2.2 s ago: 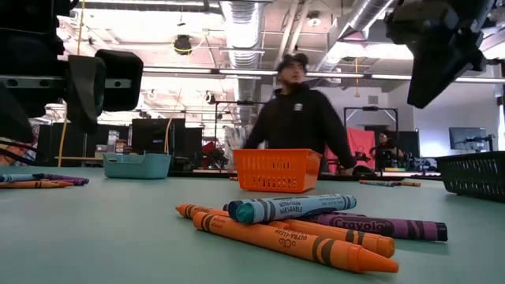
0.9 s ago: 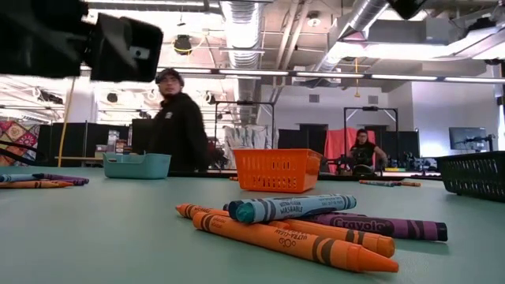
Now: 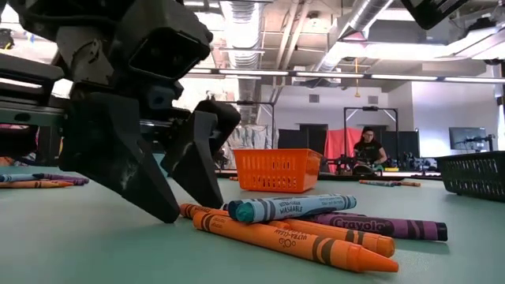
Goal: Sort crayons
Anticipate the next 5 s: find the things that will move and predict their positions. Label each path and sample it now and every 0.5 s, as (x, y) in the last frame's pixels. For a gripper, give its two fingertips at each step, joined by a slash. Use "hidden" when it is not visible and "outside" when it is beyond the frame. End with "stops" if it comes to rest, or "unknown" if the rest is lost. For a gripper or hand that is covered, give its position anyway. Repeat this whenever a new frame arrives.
orange crayon: (294, 241) (294, 241) (293, 242) (286, 244) (274, 250) (274, 250) (273, 250) (271, 251) stops
red-orange crayon: (233, 219) (233, 219) (230, 216) (206, 216) (197, 216) (187, 216) (172, 217) (164, 217) (156, 218) stops
blue crayon: (286, 205) (282, 204) (262, 201) (235, 202) (217, 199) (209, 197) (206, 197) (208, 197) (209, 197) (209, 182) (201, 122)
teal crayon: (295, 207) (292, 206) (272, 202) (243, 205) (239, 206) stops
robot's left gripper: (212, 211)/(176, 221) (180, 229)/(174, 230) (146, 252)/(144, 252) (129, 243)/(127, 243) (122, 245)/(120, 245) (109, 244)/(107, 244) (100, 248)/(69, 254) (58, 156)/outside (43, 117)/outside (91, 118)/(46, 123) (137, 47)/(113, 57)
robot's right gripper: outside outside outside outside/(367, 4) (256, 106)/(256, 112) (210, 169)/(213, 167) (210, 163)/(213, 161) (202, 155)/(203, 153) (211, 211)/(208, 205) (213, 202)/(213, 201) (206, 95)/(206, 95)

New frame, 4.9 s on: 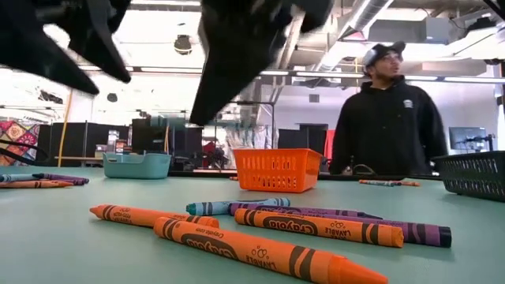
blue crayon: (201, 122) hidden hidden hidden hidden hidden hidden hidden (184, 55) (183, 104) (161, 133)
robot's left gripper: (129, 75)/(101, 86) outside outside outside outside outside outside outside (190, 1)/(189, 1) (195, 109)/(194, 110) (169, 131)/(168, 131)
robot's right gripper: (202, 122)/(202, 122) outside outside outside outside outside outside outside outside (376, 34)/(372, 29) (453, 56)/(443, 51)

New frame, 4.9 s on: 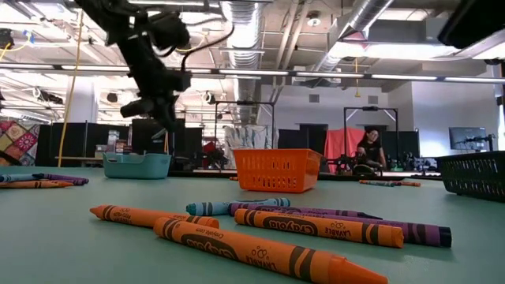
blue crayon: (163, 131) (152, 140) hidden hidden hidden hidden hidden hidden hidden hidden hidden
robot's left gripper: (175, 129)/(174, 130) (166, 134)/(165, 135) (161, 158)/(161, 159) (164, 142)/(162, 148) (190, 75)/(191, 75) (165, 46)/(151, 39) (110, 54)/(80, 44) (66, 53)/(17, 37) (74, 107)/(7, 106) (152, 203)/(100, 216) (123, 228)/(98, 234)
robot's right gripper: (450, 49)/(439, 45) (447, 57)/(440, 54) (446, 52)/(440, 53) (444, 52)/(438, 53) (311, 56)/(310, 53) (286, 147)/(269, 137) (254, 150)/(241, 147) (183, 110)/(178, 117) (174, 80)/(185, 96) (376, 94)/(350, 109) (443, 101)/(402, 108)

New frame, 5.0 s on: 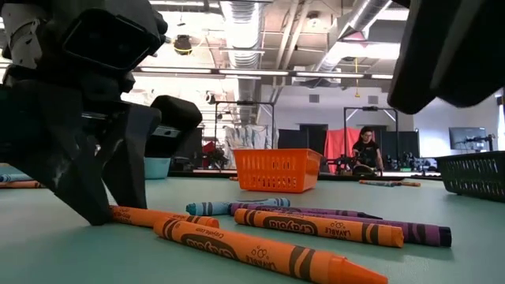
red-orange crayon: (155, 219) (190, 162) (225, 105) (264, 70) (272, 103) (287, 133) hidden hidden hidden hidden hidden
robot's left gripper: (123, 228)/(98, 234) (123, 232)/(120, 233) (149, 133)/(148, 133) (251, 78)/(251, 78) (268, 100)/(268, 100) (274, 136)/(276, 135) (239, 107)/(227, 91) (108, 63)/(30, 39) (33, 120)/outside (92, 211)/outside (135, 253)/outside
robot's right gripper: (443, 101)/(402, 108) (460, 106)/(413, 111) (495, 116)/(440, 116) outside outside outside outside outside outside outside outside

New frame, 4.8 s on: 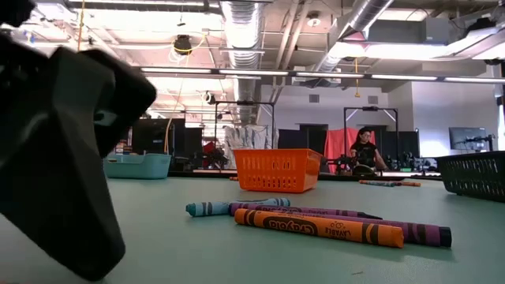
orange crayon: hidden (233, 281) (261, 193) (282, 164) (280, 191) (271, 191) (270, 190) (274, 190) (285, 191) (283, 183) (284, 147)
orange crayon: (319, 226) (319, 226) (319, 226) (319, 226) (319, 226) (319, 226) (320, 226) (329, 226) (358, 226) stops
teal crayon: (238, 206) (238, 206) (238, 206) (238, 206) (238, 206) (238, 206) (239, 206) (245, 206) (263, 207) stops
purple crayon: (366, 228) (366, 228) (366, 228) (366, 228) (366, 228) (366, 228) (367, 228) (376, 228) (404, 226) stops
purple crayon: (305, 214) (305, 214) (305, 214) (305, 214) (305, 214) (305, 214) (306, 214) (313, 214) (335, 215) stops
orange basket: (278, 170) (278, 170) (278, 170) (278, 170) (278, 170) (278, 170) (278, 170) (281, 170) (290, 170) stops
robot's left gripper: (109, 268)/outside outside (114, 224)/(114, 224) (236, 86)/(236, 86) (271, 126)/(271, 127) (238, 169)/(236, 171) (233, 185)/(233, 188) (245, 204)/(246, 208) (245, 211)/(245, 212) (244, 191)/(244, 191) (266, 114)/(266, 114)

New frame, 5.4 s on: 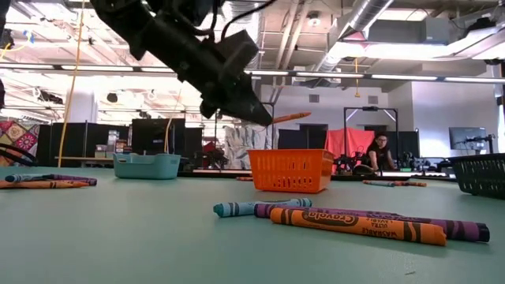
robot's left gripper: (270, 121)/(270, 121) (271, 124)/(274, 121) (282, 107)/(283, 91) (212, 122)/(186, 114) (75, 152)/(12, 162) outside outside outside outside outside (55, 112)/(55, 112)
robot's right gripper: outside outside outside outside/(418, 5) (264, 71)/(260, 69) (229, 99)/(228, 96) (230, 108)/(229, 103) (231, 108)/(230, 103) (233, 106)/(232, 101) (237, 103)/(236, 99) (280, 98)/(277, 92)

